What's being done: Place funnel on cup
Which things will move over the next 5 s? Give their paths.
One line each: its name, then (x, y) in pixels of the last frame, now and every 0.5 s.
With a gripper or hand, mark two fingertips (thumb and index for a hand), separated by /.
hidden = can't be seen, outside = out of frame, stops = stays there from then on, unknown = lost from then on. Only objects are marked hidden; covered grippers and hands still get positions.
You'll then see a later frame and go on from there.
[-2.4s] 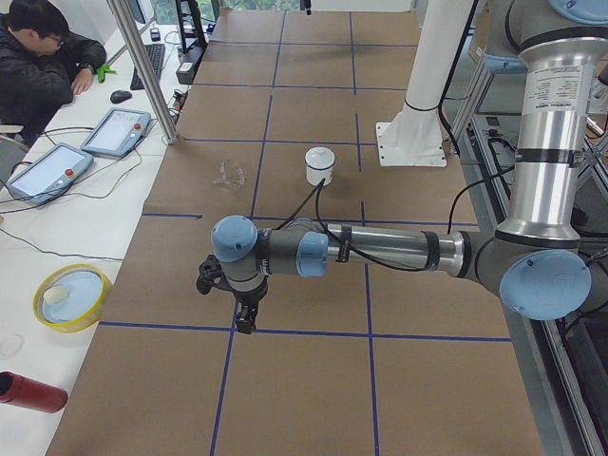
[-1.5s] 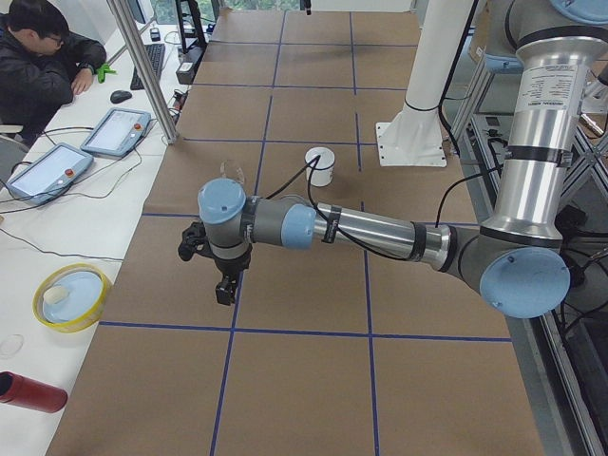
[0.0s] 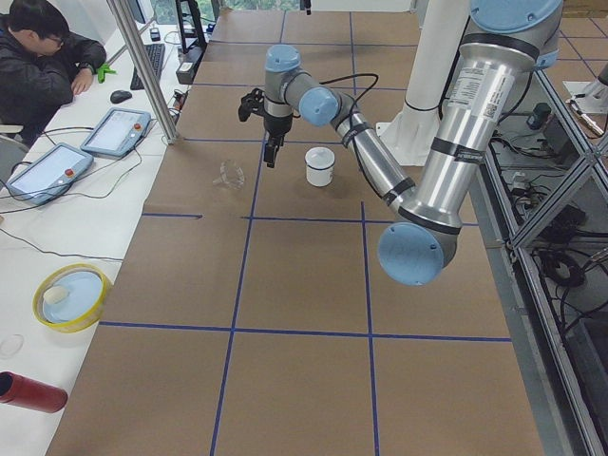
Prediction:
white round lid: (320, 157) (320, 157) (320, 157) (320, 157) (320, 157) (320, 157) (319, 154) (316, 149) (314, 164) (309, 184) (304, 202)
black robot gripper: (269, 168)/(272, 165) (298, 150)/(300, 147) (308, 151)/(309, 147) (315, 155)/(316, 150) (321, 158)/(322, 153) (324, 157)/(325, 153) (323, 153)/(324, 150) (321, 147)/(322, 145) (318, 162)/(320, 159) (313, 182)/(314, 179) (306, 200)/(308, 196)

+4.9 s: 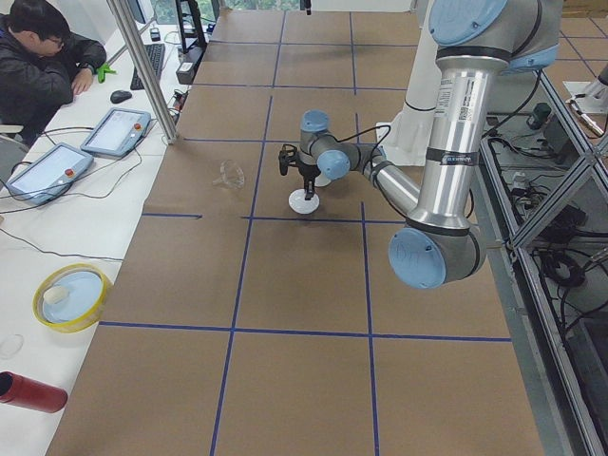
clear funnel: (230, 176) (230, 176) (230, 176) (230, 176) (230, 176) (230, 176) (230, 176) (229, 174) (228, 171) (228, 167) (233, 157)
black robot gripper: (308, 200)/(310, 197) (299, 194)/(301, 190) (290, 188)/(293, 183) (279, 180)/(283, 175) (257, 168)/(264, 163) (248, 167)/(256, 164) (242, 168)/(251, 165) (238, 166)/(246, 164) (234, 162)/(241, 160) (231, 158)/(236, 157) (234, 146)/(238, 145)

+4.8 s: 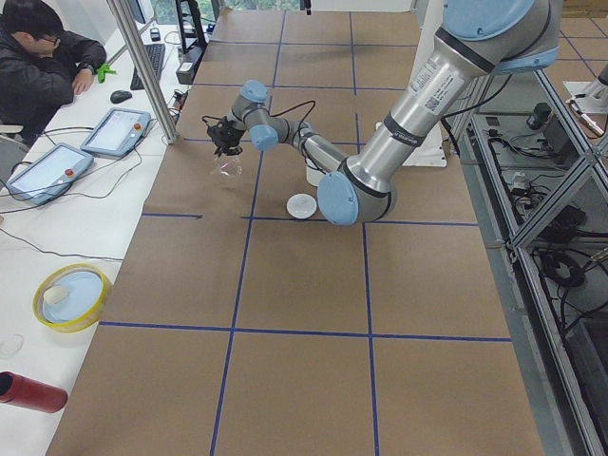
clear funnel: (227, 165) (241, 146) (270, 142) (302, 141) (323, 143) (322, 149) (321, 156) stops
black robot gripper: (229, 156)/(234, 155) (240, 132)/(245, 131) (268, 131)/(272, 129) (298, 133)/(302, 130) (318, 135)/(321, 132) (318, 138)/(321, 135) (318, 141)/(321, 137) (301, 152)/(304, 148) (268, 171)/(271, 167) (236, 189)/(239, 185) (213, 263)/(217, 259)
person's hand: (74, 87)/(76, 94) (74, 87)/(76, 94) (74, 87)/(76, 94) (74, 87)/(76, 94) (76, 85)/(79, 91) (83, 79)/(87, 83) (89, 73)/(96, 74) (88, 74)/(94, 75) (81, 81)/(84, 85) (73, 87)/(74, 95) (73, 87)/(74, 95)

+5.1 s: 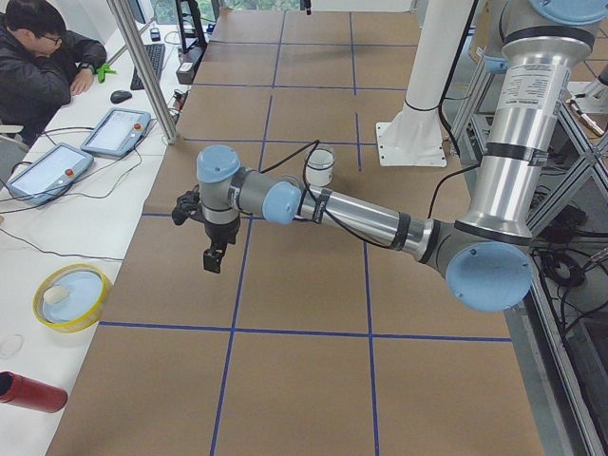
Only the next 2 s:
black robot gripper: (210, 273)/(215, 269) (222, 298)/(226, 293) (234, 323)/(238, 318) (244, 343)/(247, 338) (244, 344)/(247, 339)

